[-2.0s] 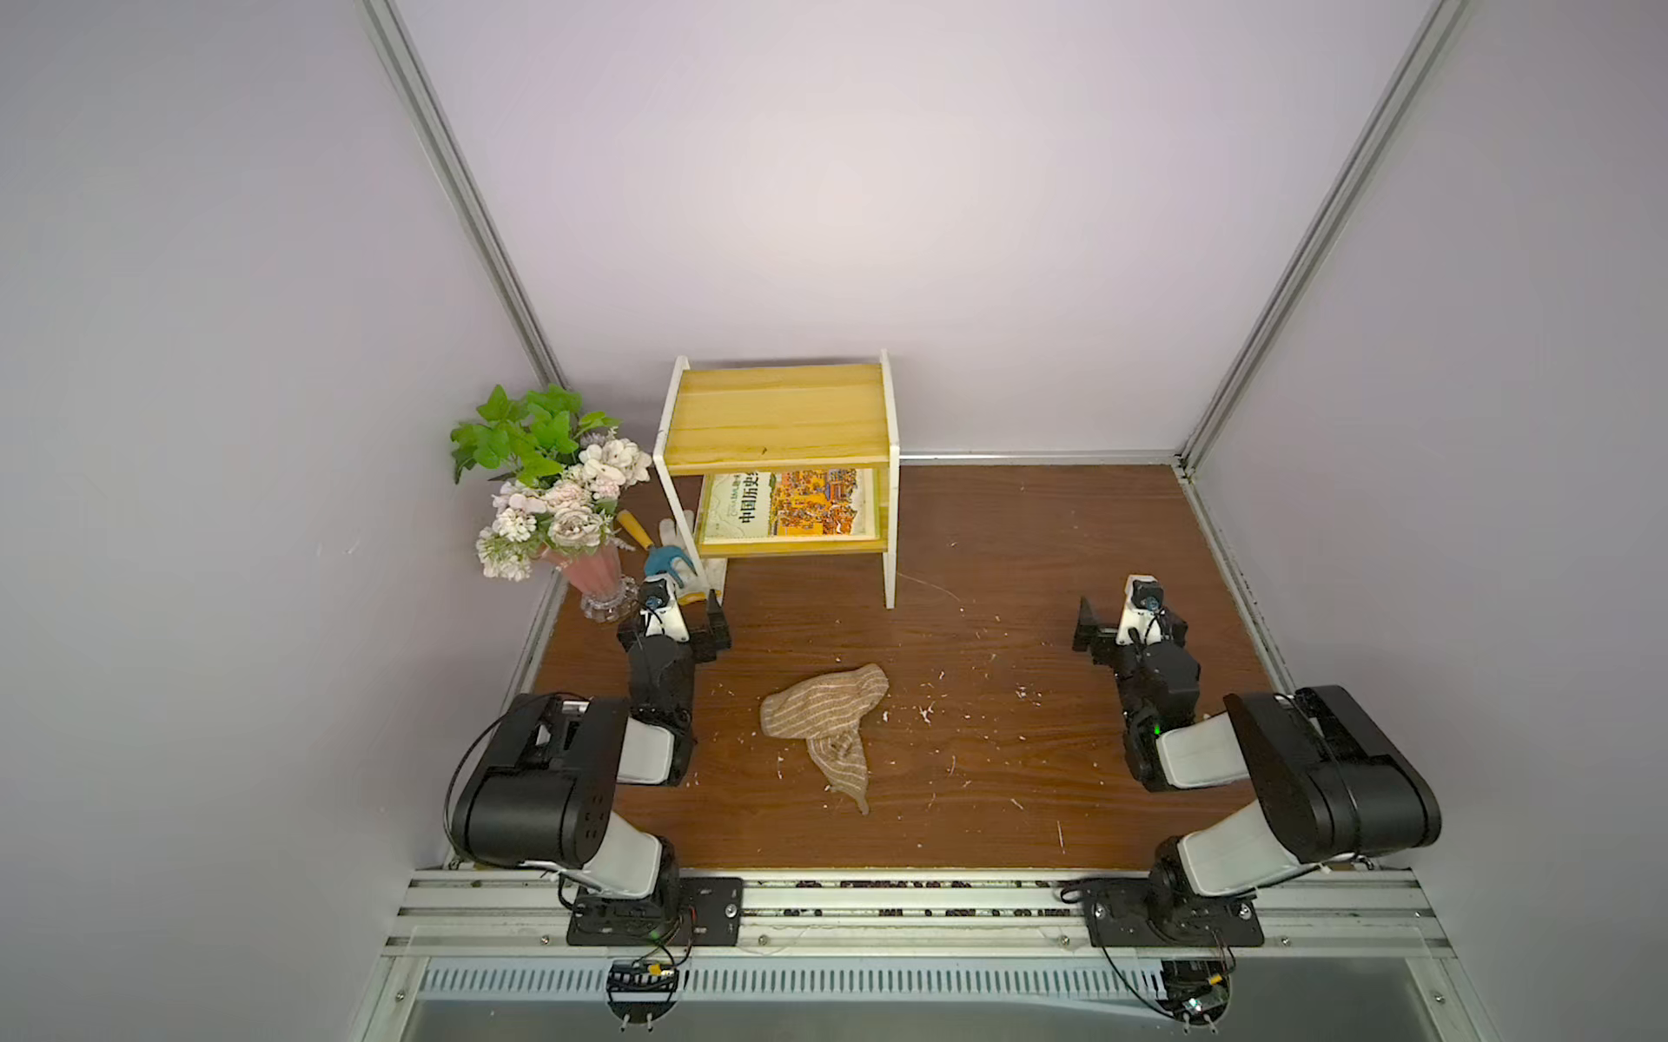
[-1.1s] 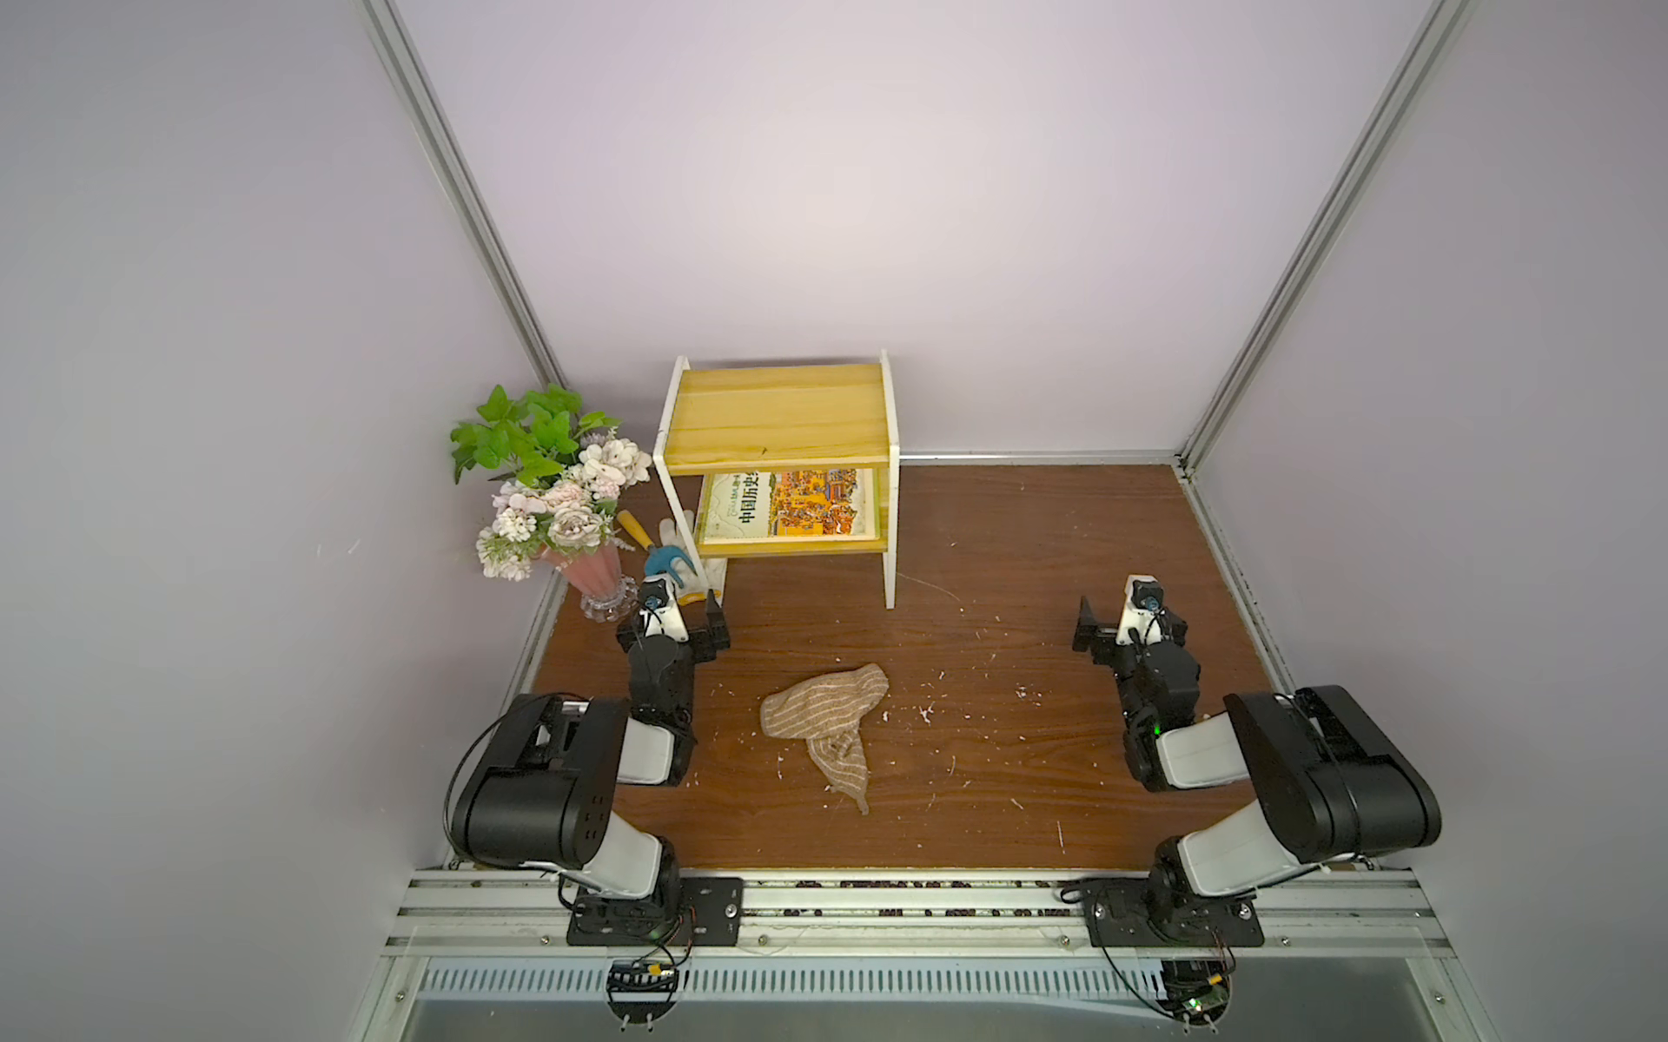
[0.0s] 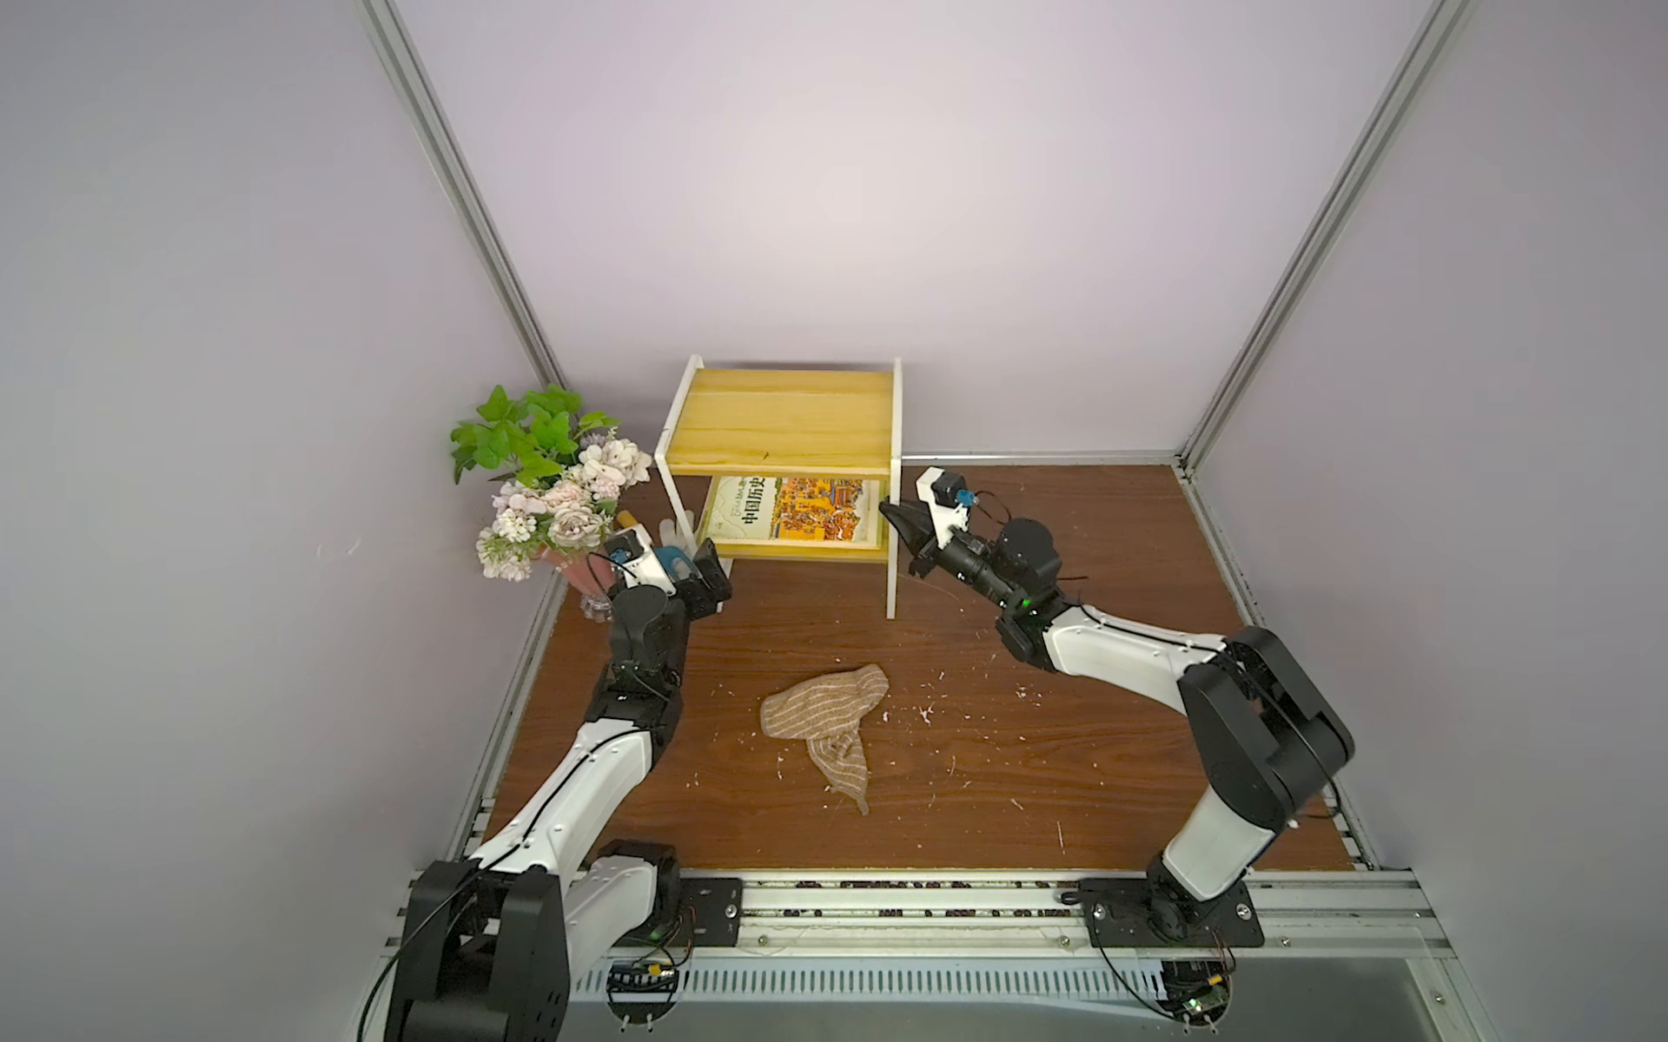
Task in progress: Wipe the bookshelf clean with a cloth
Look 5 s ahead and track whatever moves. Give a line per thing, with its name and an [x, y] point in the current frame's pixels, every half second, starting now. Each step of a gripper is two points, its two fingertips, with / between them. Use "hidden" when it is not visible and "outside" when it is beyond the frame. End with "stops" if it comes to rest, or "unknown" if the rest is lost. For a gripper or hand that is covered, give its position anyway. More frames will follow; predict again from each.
yellow wooden bookshelf with white frame: [784, 474] [864, 483] [909, 485] stops
book with colourful cover: [792, 508] [860, 519] [900, 520] stops
brown striped cloth: [829, 719] [829, 719] [829, 719] [829, 719] [829, 719] [826, 726] [938, 634] [988, 640] [1017, 646] [1009, 539] hidden
robot's left gripper: [649, 563]/[709, 543] [707, 540]/[766, 538] [796, 518]/[814, 523] [791, 532]/[803, 536] [771, 545]/[820, 560] [726, 569]/[788, 562] [740, 548]/[798, 544] [765, 525]/[815, 521] [768, 521]/[811, 520] [796, 519]/[813, 521] [805, 520]/[815, 522]
robot's right gripper: [886, 499]/[888, 497] [961, 522]/[964, 520] [1003, 522]/[1005, 519] [998, 508]/[1000, 505] [1008, 596]/[1050, 573] [806, 736]/[819, 674] [946, 625]/[948, 623] [1004, 631]/[1006, 631] [1027, 631]/[1029, 631] [1005, 545]/[1006, 545] [970, 511]/[971, 512]

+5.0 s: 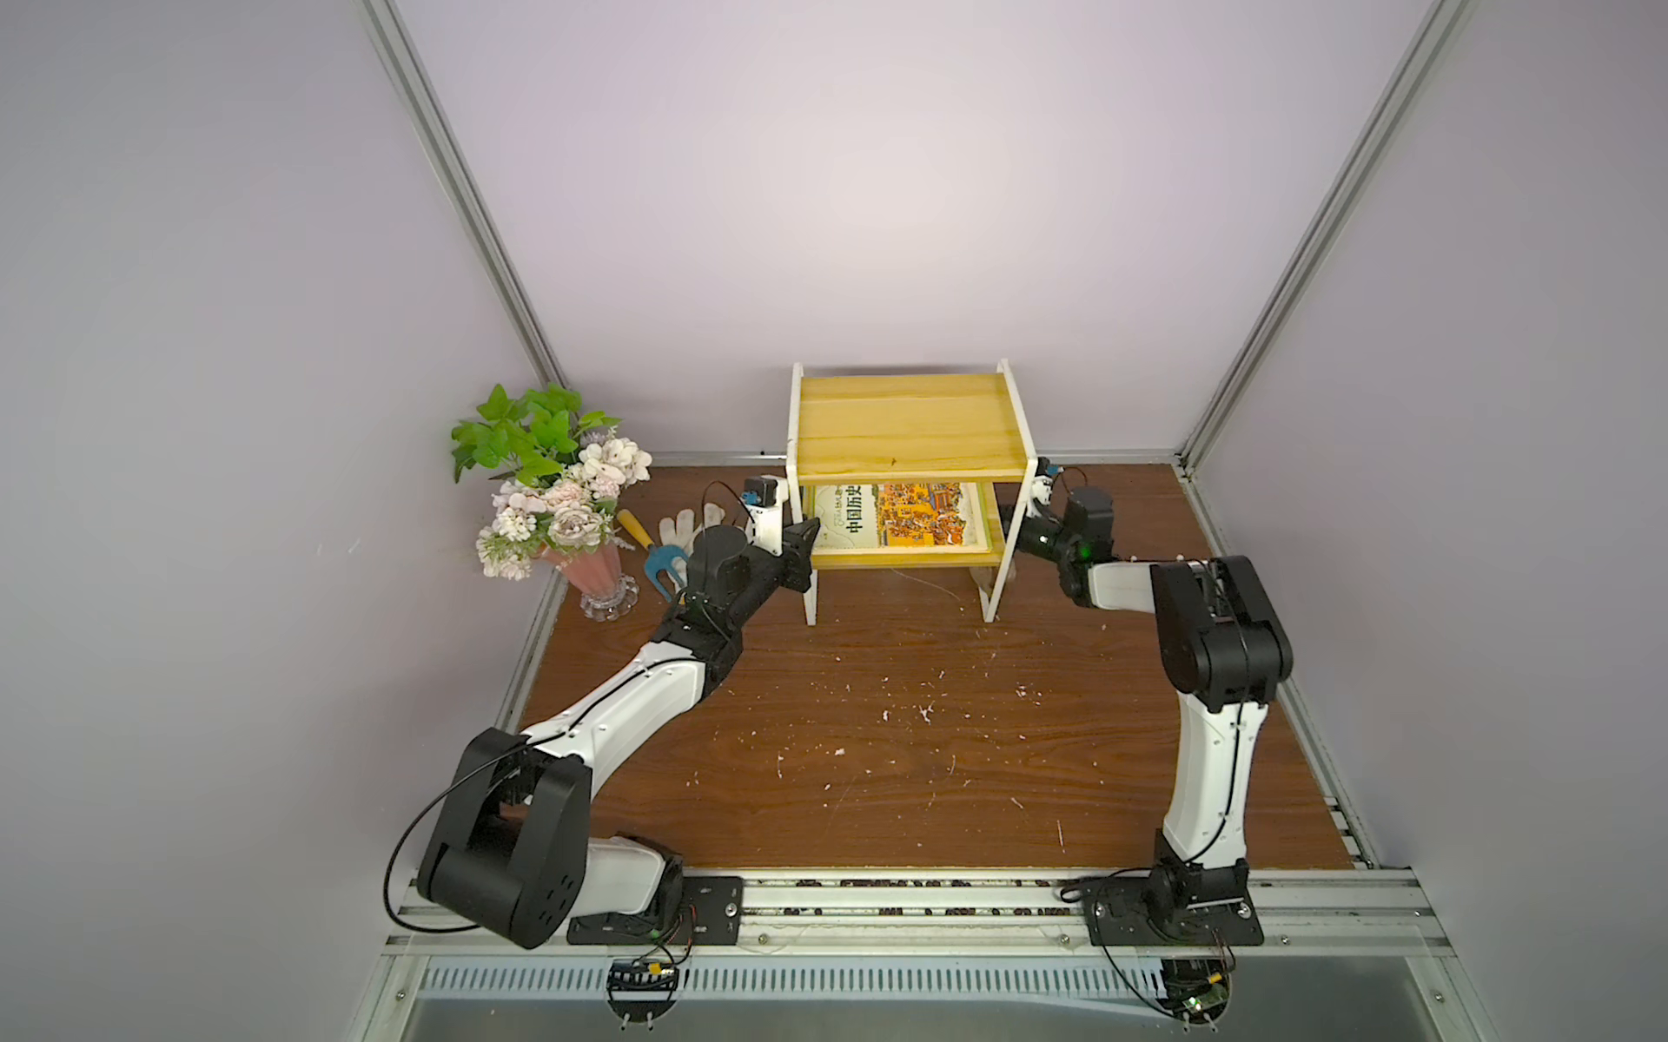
brown striped cloth: hidden [993, 591] hidden [1066, 542] [1022, 631] [949, 662] [883, 651] [826, 634] [810, 598] [769, 589] [797, 578]
robot's left gripper: [805, 520]/[815, 522] [808, 521]/[817, 524] [811, 520]/[820, 523] [791, 529]/[824, 537] [869, 619]/[911, 667] [963, 636]/[976, 656] [852, 633]/[854, 634] [803, 663]/[804, 662] [804, 600]/[806, 599] [736, 576]/[737, 575] [800, 564]/[802, 564]
robot's right gripper: [970, 511]/[971, 511] [982, 540]/[984, 541] [1012, 431]/[1013, 432] [1060, 521]/[1062, 522] [1005, 623]/[1006, 622] [952, 638]/[952, 637] [1005, 565]/[1051, 555] [989, 508]/[1034, 499] [986, 510]/[1035, 499] [991, 512]/[1040, 501] [969, 518]/[1012, 503]

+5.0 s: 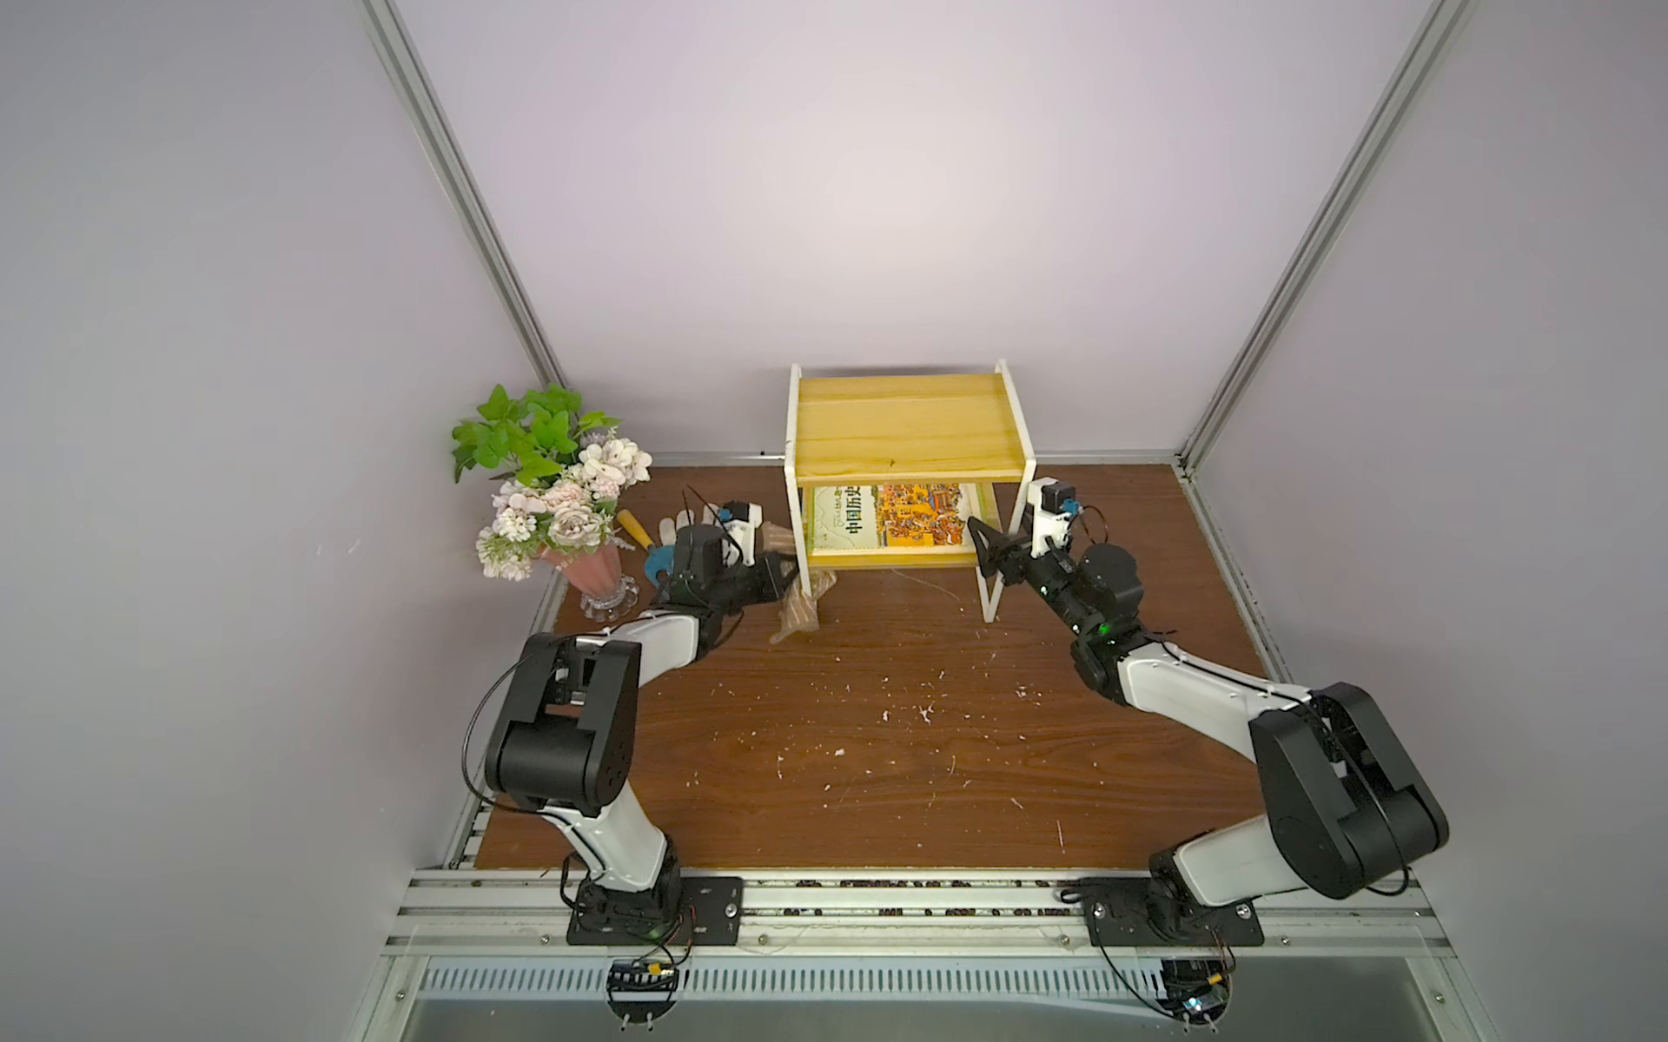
brown striped cloth: [797, 578] hidden hidden [774, 497] [759, 442] [754, 410] [775, 429] [772, 443] [781, 508] [773, 575] [807, 582]
robot's left gripper: [800, 564]/[802, 564] [805, 561]/[807, 560] [801, 550]/[803, 550] [790, 495]/[791, 494] [784, 453]/[786, 453] [760, 428]/[761, 428] [795, 456]/[796, 455] [782, 483]/[783, 482] [780, 477]/[782, 476] [769, 533]/[771, 533] [775, 589]/[777, 588]
robot's right gripper: [969, 518]/[1012, 503] [966, 514]/[1008, 499] [970, 524]/[1014, 508] [966, 524]/[1016, 505] [963, 522]/[1015, 502] [978, 510]/[1035, 489] [982, 522]/[1038, 505] [982, 521]/[1038, 504] [981, 525]/[1037, 508] [984, 531]/[1041, 514] [991, 542]/[1048, 524]

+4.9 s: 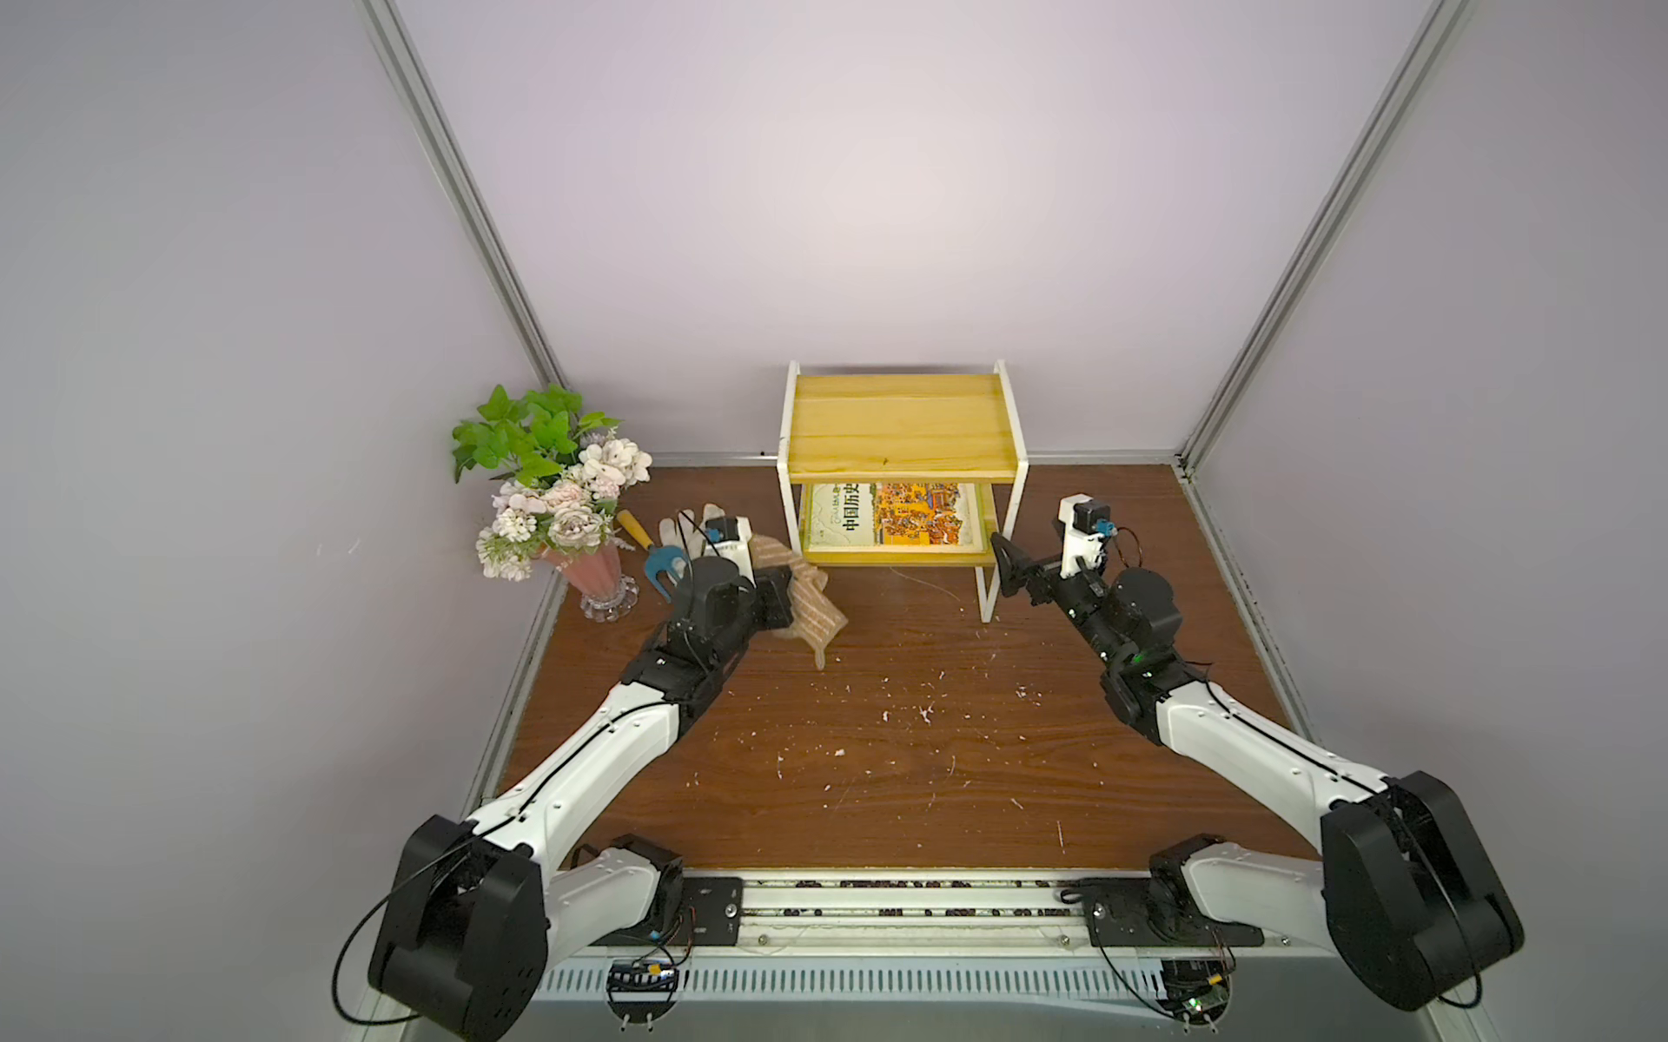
brown striped cloth: [797, 591] [847, 547] [904, 568] [904, 564] [847, 580] [834, 577] [905, 569] [971, 555] [1008, 546] [1046, 503] [1053, 467]
robot's left gripper: [781, 570]/[783, 569] [840, 520]/[842, 521] [905, 545]/[906, 545] [913, 560]/[915, 561] [712, 571]/[760, 550] [726, 572]/[781, 552] [748, 551]/[804, 536] [760, 534]/[816, 521] [757, 531]/[815, 520] [757, 531]/[814, 521] [767, 522]/[815, 518]
robot's right gripper: [992, 534]/[1050, 517] [954, 572]/[985, 541] [924, 601]/[918, 565] [926, 554]/[927, 546] [843, 553]/[846, 551] [879, 553]/[883, 551] [995, 556]/[999, 554] [936, 550]/[940, 548] [1035, 481]/[1039, 479] [1057, 476]/[1062, 475] [1061, 523]/[1064, 523]

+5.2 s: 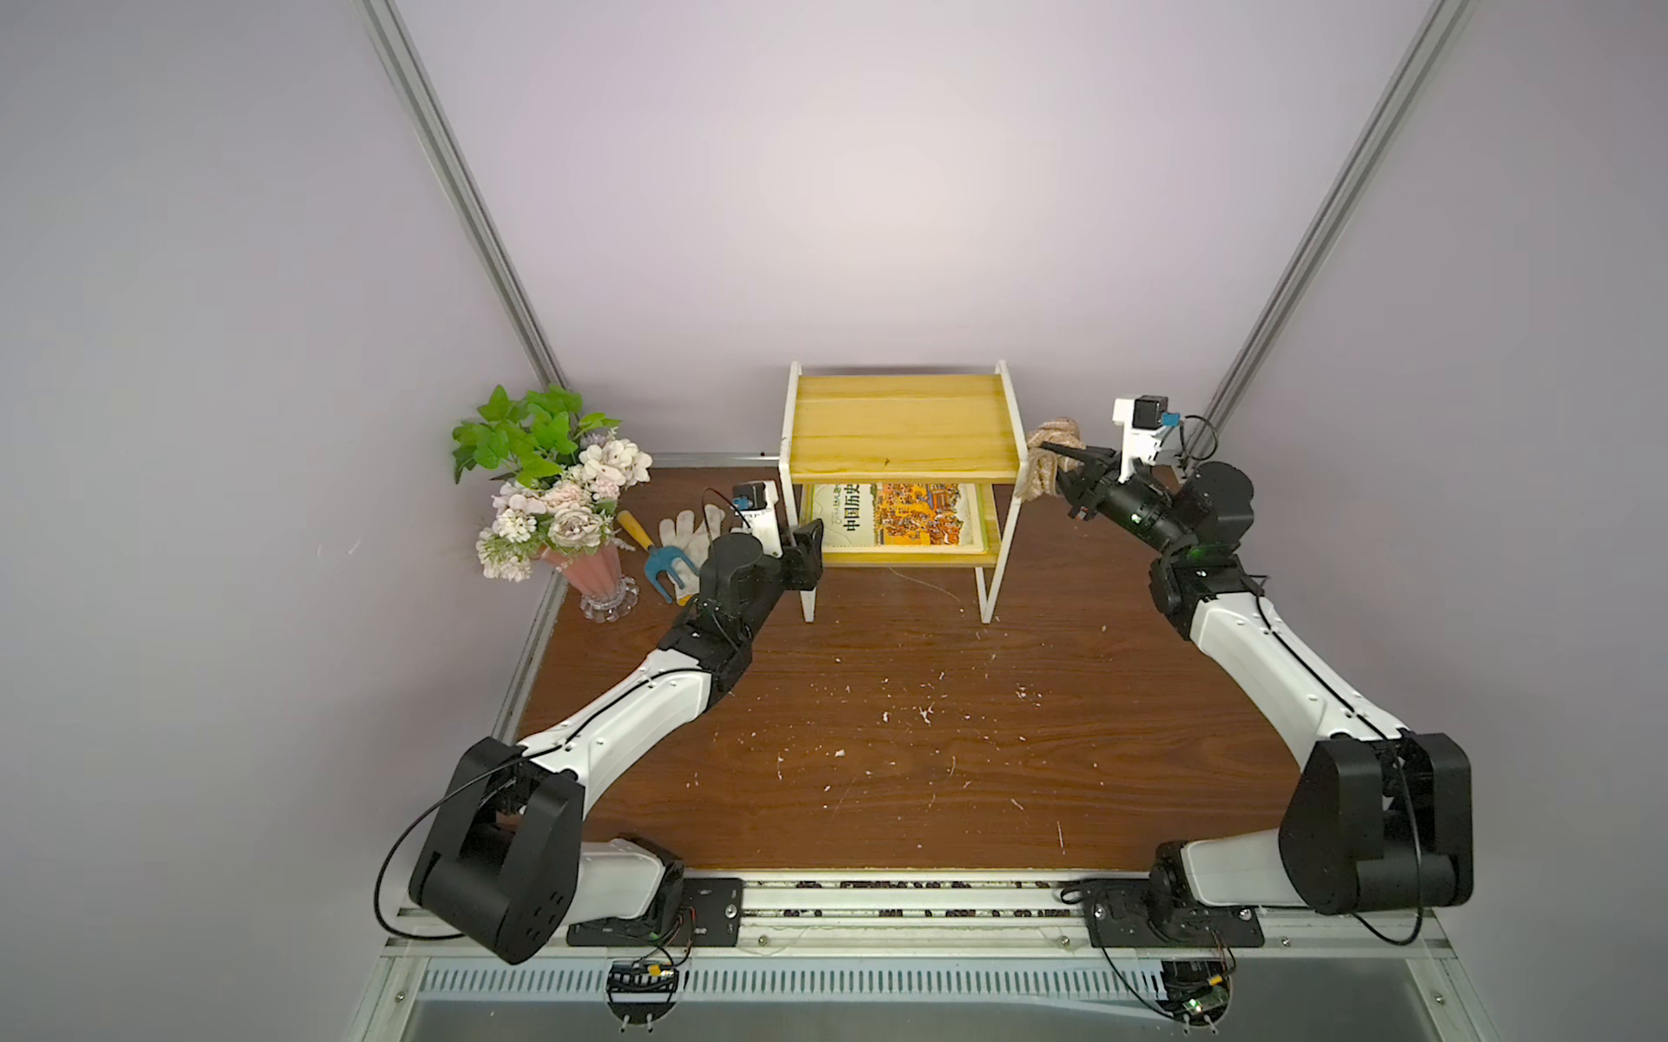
brown striped cloth: [1050, 456] [1019, 490] [1006, 508] hidden [1022, 462] [1034, 401] [1009, 356] hidden [1086, 483] [1050, 471] [1046, 433]
robot's right gripper: [1041, 446]/[1043, 444] [1025, 472]/[1026, 471] [1015, 499]/[1017, 499] [1020, 512]/[1022, 512] [1013, 429]/[1016, 429] [1010, 454]/[1012, 454] [1031, 330]/[1034, 330] [991, 445]/[992, 445] [1112, 491]/[1116, 491] [1044, 501]/[1048, 499] [1058, 455]/[1062, 452]

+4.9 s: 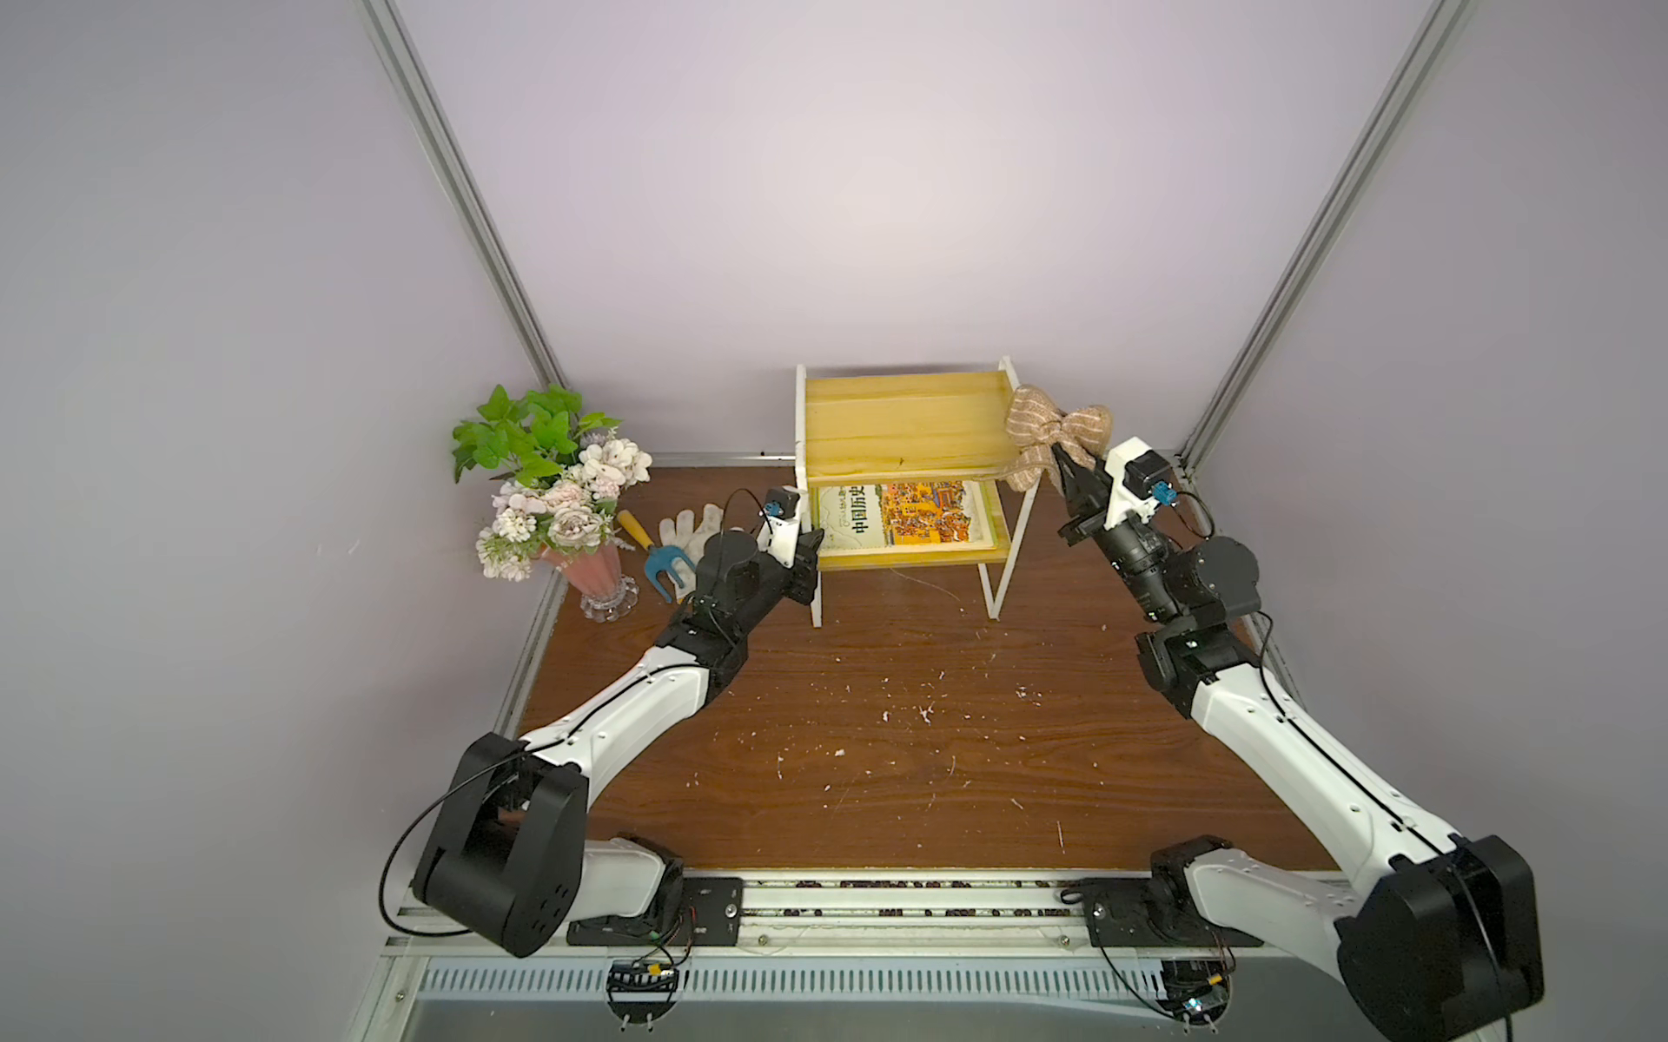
brown striped cloth: [1048, 432] [1035, 435] [1006, 396] [1008, 409] [979, 355] [1012, 361] hidden [1035, 388] [1045, 430] [1003, 357] [1003, 357]
robot's right gripper: [1057, 443]/[1061, 441] [1049, 432]/[1053, 430] [1023, 384]/[1027, 383] [1040, 434]/[1045, 433] [981, 321]/[985, 319] [1026, 366]/[1028, 365] [998, 404]/[999, 403] [1012, 367]/[1013, 365] [1049, 439]/[1049, 438] [1020, 383]/[1021, 382] [1004, 370]/[1006, 369]

